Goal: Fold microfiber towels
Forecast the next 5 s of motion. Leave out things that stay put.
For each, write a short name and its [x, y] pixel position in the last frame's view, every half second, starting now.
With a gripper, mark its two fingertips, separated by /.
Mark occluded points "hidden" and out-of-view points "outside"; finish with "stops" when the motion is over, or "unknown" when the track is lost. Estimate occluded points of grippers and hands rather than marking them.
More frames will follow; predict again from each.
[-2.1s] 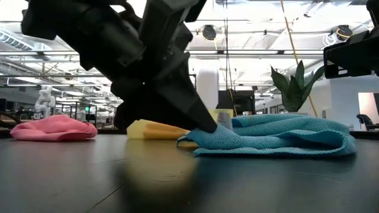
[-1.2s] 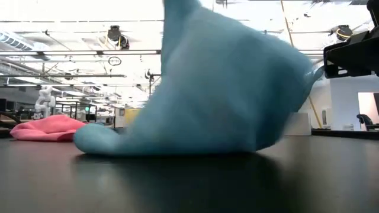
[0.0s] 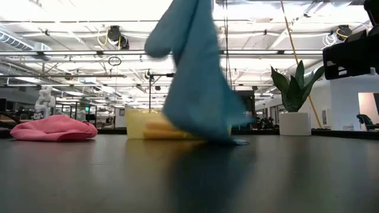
blue microfiber towel: [198, 77] [255, 1] [202, 57] [194, 88] [194, 92] [192, 92] [189, 82] [219, 67] [259, 86] [244, 118] [242, 121]
left gripper: outside outside outside outside outside outside outside outside outside [169, 48]/[172, 46] [169, 62]/[173, 58]
right gripper: [326, 78]/[324, 53] [326, 78]/[323, 54] [326, 78]/[323, 54] [320, 76]/[316, 50] [264, 76]/[263, 64] [232, 83]/[233, 78] [231, 68]/[233, 65] [250, 37]/[252, 34] outside [292, 65]/[289, 61] [309, 95]/[306, 91]

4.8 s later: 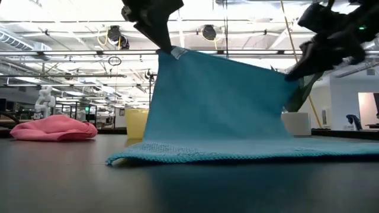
blue microfiber towel: [237, 118] [249, 124] [261, 124] [261, 125] [261, 125] [261, 120] [261, 126] [256, 142] [255, 147] [258, 148] [278, 149]
left gripper: [168, 53]/[172, 50] [171, 74]/[176, 70] [160, 89]/[165, 85] [152, 98]/[158, 92] [145, 104]/[151, 98] [139, 99]/[146, 93] [135, 109]/[142, 103] [123, 116]/[134, 110] [144, 110]/[150, 105] [175, 135]/[180, 131] [192, 104]/[201, 96]
right gripper: [288, 81]/[285, 78] [341, 115]/[338, 111] [372, 111]/[368, 106] outside outside outside outside outside outside outside outside

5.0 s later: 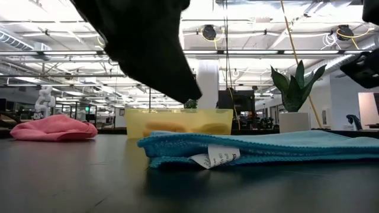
blue microfiber towel: [278, 149] [278, 148] [270, 152] [271, 157] [278, 163] [281, 159] [284, 156] [272, 157] [272, 157] [261, 159] [237, 159]
left gripper: [192, 104]/[201, 96] [161, 137]/[171, 134] [158, 137]/[174, 136] [162, 136]/[178, 136] [168, 140]/[177, 140] [173, 131]/[204, 127] [178, 122]/[230, 114] [166, 149]/[195, 144] [160, 149]/[182, 145] [110, 153]/[121, 151] [129, 121]/[143, 119]
right gripper: outside [375, 142]/[362, 140] [326, 131]/[318, 127] [295, 123]/[290, 120] [284, 120]/[281, 117] [275, 121]/[271, 118] [265, 122]/[262, 120] [235, 140]/[232, 137] [239, 107]/[235, 103] [290, 141]/[285, 137] [297, 125]/[293, 121]

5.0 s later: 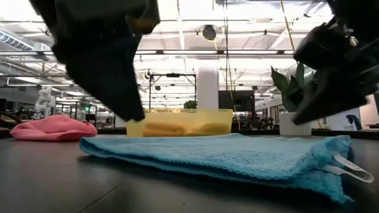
blue microfiber towel: [237, 159] [278, 153] [276, 153] [290, 157] [311, 162] [310, 161] [308, 160] [308, 159] [290, 151] stops
left gripper: [129, 121]/[143, 119] [133, 143]/[152, 109] [168, 128]/[188, 108] [209, 117]/[240, 90] [242, 109]/[279, 74] [228, 112]/[250, 105] [182, 138]/[203, 141] [184, 132]/[204, 134] [189, 126]/[194, 127] [201, 148]/[205, 132] [214, 170]/[215, 136]
right gripper: [297, 125]/[293, 121] [298, 141]/[295, 137] [298, 139]/[295, 136] [296, 132]/[291, 129] [299, 126]/[295, 123] [309, 132]/[304, 128] [303, 135]/[298, 132] [275, 133]/[272, 130] [273, 125]/[269, 121] [280, 116]/[277, 112] [287, 108]/[284, 104]

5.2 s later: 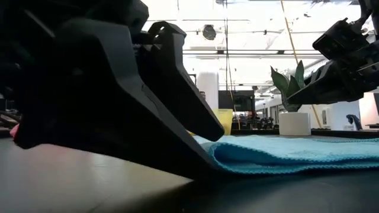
blue microfiber towel: [293, 153] [291, 145] [281, 133] [281, 135] [284, 133] [288, 131] [293, 119] [300, 102] [295, 127] [293, 137] [291, 138]
left gripper: [219, 179]/[219, 138] [225, 142]/[231, 124] [225, 104]/[232, 93] [193, 127]/[199, 120] [200, 123]/[206, 115] [207, 120]/[213, 111] [213, 117]/[219, 108] outside [207, 88]/[213, 84] [207, 114]/[213, 110] [208, 124]/[214, 120]
right gripper: [290, 104]/[287, 101] outside outside outside outside outside outside outside [328, 102]/[322, 96] [321, 120]/[316, 115] [318, 122]/[314, 117]

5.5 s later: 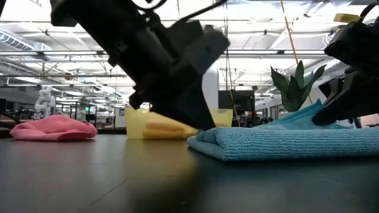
blue microfiber towel: [290, 140] [290, 131] [290, 136] [290, 139] [290, 140] [290, 141] [287, 145] [290, 144] [287, 145] [283, 146] [278, 151]
left gripper: [208, 133]/[215, 130] [202, 100]/[207, 96] [195, 124]/[200, 121] [195, 138]/[204, 133] [196, 130]/[203, 126] [196, 121]/[201, 120] [204, 142]/[221, 137] [261, 92]/[266, 88] [241, 114]/[247, 110] [231, 122]/[239, 118] [264, 78]/[273, 71]
right gripper: [316, 125]/[312, 120] [313, 109]/[308, 103] [298, 121]/[293, 116] [304, 129]/[300, 124] [302, 124]/[297, 120] [299, 120]/[295, 115] [370, 143]/[356, 138] [355, 99]/[349, 95] outside outside [340, 118]/[335, 112]

